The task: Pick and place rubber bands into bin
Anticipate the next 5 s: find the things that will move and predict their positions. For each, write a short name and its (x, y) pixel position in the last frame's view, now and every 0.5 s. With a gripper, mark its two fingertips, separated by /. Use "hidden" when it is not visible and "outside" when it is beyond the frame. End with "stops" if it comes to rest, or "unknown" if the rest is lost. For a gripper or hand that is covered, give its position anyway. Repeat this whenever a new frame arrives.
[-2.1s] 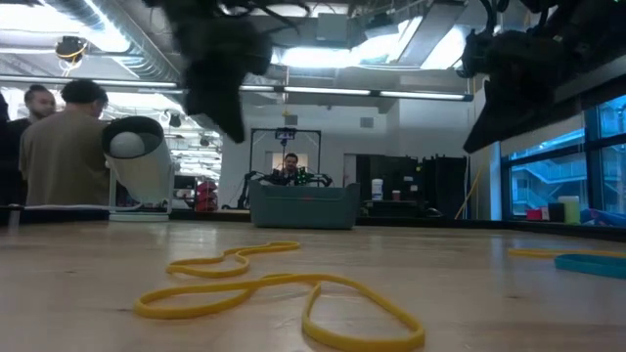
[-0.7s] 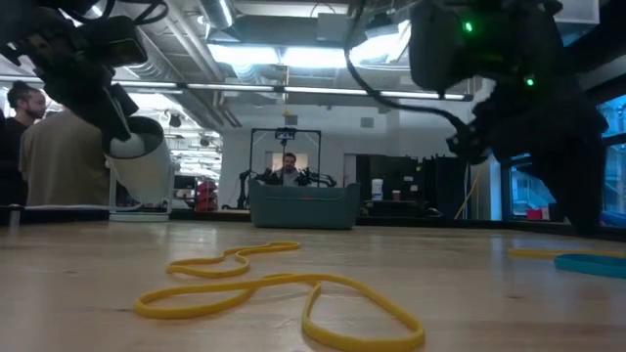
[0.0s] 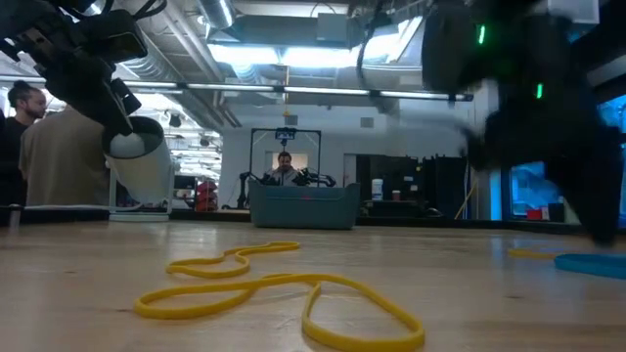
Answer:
yellow rubber band: (570, 254) (464, 110) (352, 156) hidden hidden hidden hidden hidden hidden hidden hidden
robot's left gripper: (129, 132)/(129, 132) (151, 124)/(151, 124) (168, 134)/(168, 134) (170, 136)/(170, 136) (170, 136)/(170, 136) (154, 127)/(154, 127) (144, 107)/(144, 107) (213, 98)/(213, 98) (257, 150)/(257, 150) (259, 220)/(271, 221) (247, 261)/(259, 264)
robot's right gripper: (610, 251)/(611, 251) (445, 110)/(446, 110) (331, 108)/(331, 108) (305, 195)/(306, 195) (308, 189)/(318, 190) (313, 148)/(320, 150) (320, 102)/(321, 102) (428, 88)/(428, 89) (513, 123)/(512, 125) (518, 123)/(517, 124) (520, 125)/(519, 126)

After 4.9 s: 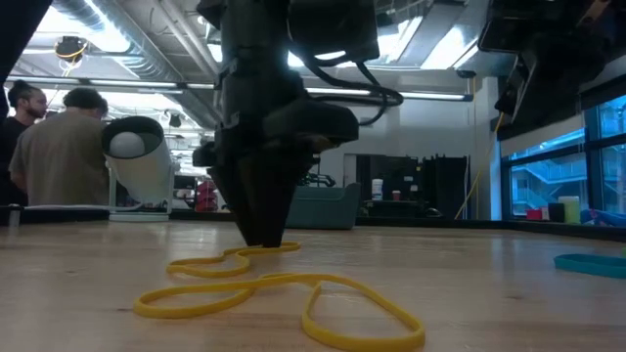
yellow rubber band: (232, 259) (260, 233) (287, 208) (315, 182) hidden hidden hidden hidden hidden hidden hidden
robot's left gripper: (248, 258)/(262, 262) (250, 203)/(250, 203) (304, 115)/(304, 115) (316, 166)/(316, 166) (309, 202)/(311, 203) (294, 149)/(301, 148) (314, 94)/(314, 94) (327, 107)/(327, 107) (211, 134)/(211, 134) (152, 138)/(152, 138) (149, 139)/(149, 139)
robot's right gripper: (520, 125)/(519, 126) (513, 126)/(512, 127) (475, 129)/(474, 130) (454, 138)/(454, 139) (445, 144)/(446, 145) (450, 148)/(451, 148) (456, 148)/(457, 148) (471, 139)/(471, 140) (447, 113)/(447, 113) (475, 105)/(475, 105) (597, 214)/(608, 213)

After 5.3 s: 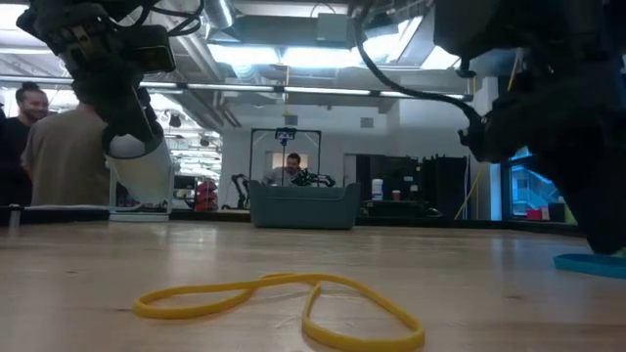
blue rubber band: (594, 265) (562, 222) (482, 115) (404, 125) (326, 134) hidden hidden hidden hidden hidden hidden
robot's left gripper: (149, 139)/(149, 139) (149, 139)/(149, 139) (159, 143)/(159, 143) (176, 150)/(176, 149) (182, 154)/(182, 154) (182, 155)/(182, 155) (182, 155)/(182, 155) (181, 156)/(181, 156) (161, 150)/(161, 150) (146, 136)/(146, 136) (137, 134)/(137, 134)
robot's right gripper: (610, 253)/(622, 250) (579, 254)/(580, 254) (474, 107)/(475, 107) (359, 97)/(359, 97) (320, 116)/(320, 116) (306, 180)/(306, 180) (313, 194)/(319, 195) (315, 157)/(323, 160) (319, 131)/(320, 131) (303, 106)/(303, 106) (367, 70)/(368, 70)

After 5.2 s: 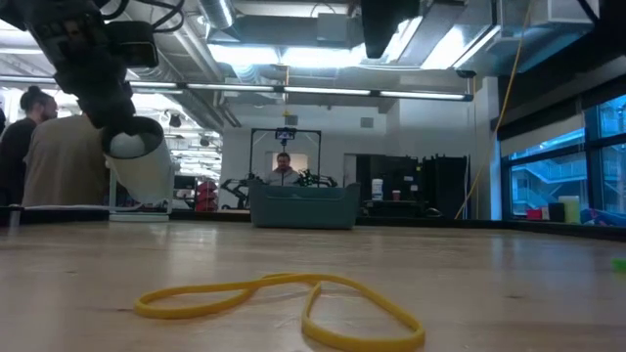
yellow rubber band: (282, 309) (282, 309) (282, 309) (282, 309) (282, 309) (281, 273) (266, 130) (273, 110) (285, 166) hidden hidden
robot's left gripper: (135, 133)/(135, 133) (162, 101)/(162, 101) (241, 98)/(241, 98) (290, 124)/(290, 123) (285, 233)/(284, 237) (268, 280)/(268, 281) (282, 33)/(282, 33) (281, 69)/(281, 69) (282, 155)/(282, 155) (271, 197)/(272, 198) (260, 178)/(266, 176)
robot's right gripper: (378, 56)/(378, 57) (437, 87)/(437, 87) (551, 139)/(551, 139) (587, 167)/(587, 167) (580, 165)/(580, 165) (576, 163)/(576, 163) (566, 157)/(566, 157) (557, 151)/(557, 151) (490, 152)/(490, 153) (465, 148)/(465, 148) (465, 148)/(465, 148)

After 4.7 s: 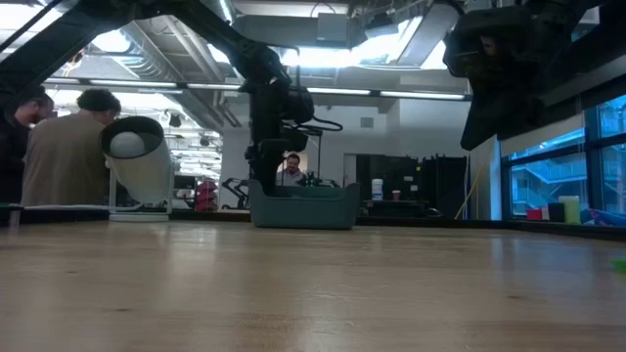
green rubber band: (620, 264) (620, 264) (620, 264) (620, 264) (620, 264) (608, 253) (514, 197) (324, 99) (309, 157) (303, 193) hidden
robot's left gripper: (267, 195)/(269, 195) (266, 147)/(272, 145) (253, 125)/(253, 124) (189, 137)/(189, 137) (174, 109)/(174, 109) (167, 110)/(167, 110) (169, 113)/(169, 113) (178, 130)/(178, 130) (194, 126)/(194, 126) stops
robot's right gripper: (465, 148)/(465, 148) (464, 148)/(465, 148) (467, 148)/(467, 149) (555, 162)/(555, 162) outside outside (477, 166)/(477, 166) (324, 88)/(324, 88) (298, 126)/(298, 126) (305, 186)/(306, 186) (322, 189)/(328, 190)

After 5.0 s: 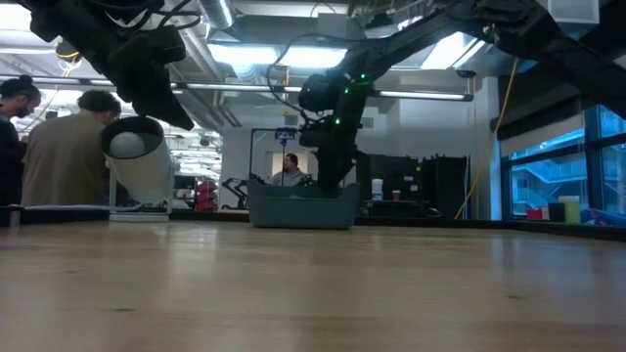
robot's left gripper: (192, 128)/(192, 128) (185, 125)/(185, 125) (152, 127)/(152, 127) (140, 71)/(140, 71) (159, 78)/(159, 78) (162, 81)/(162, 81) stops
robot's right gripper: (322, 189)/(328, 190) (322, 134)/(325, 136) (335, 147)/(336, 147) (364, 139)/(364, 139) (401, 113)/(401, 113) (446, 98)/(445, 98) (483, 103)/(483, 103) (507, 66)/(507, 67) (510, 84)/(507, 86) stops

